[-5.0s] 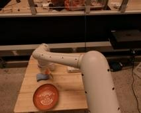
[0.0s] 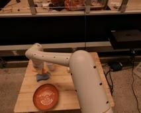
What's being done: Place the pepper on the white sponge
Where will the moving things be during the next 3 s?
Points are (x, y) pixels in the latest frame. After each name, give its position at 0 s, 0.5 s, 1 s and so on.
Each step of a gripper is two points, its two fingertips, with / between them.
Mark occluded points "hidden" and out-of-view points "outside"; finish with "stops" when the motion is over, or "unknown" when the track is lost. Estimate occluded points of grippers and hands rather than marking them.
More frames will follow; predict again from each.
robot's right gripper: (41, 70)/(40, 74) (41, 70)/(40, 74) (41, 70)/(40, 74) (41, 70)/(40, 74) (41, 70)/(39, 74) (41, 69)/(39, 75) (42, 67)/(39, 79)

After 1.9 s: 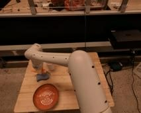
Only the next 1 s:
robot's right gripper: (41, 70)/(39, 74) (41, 69)/(39, 75) (42, 67)/(39, 79)

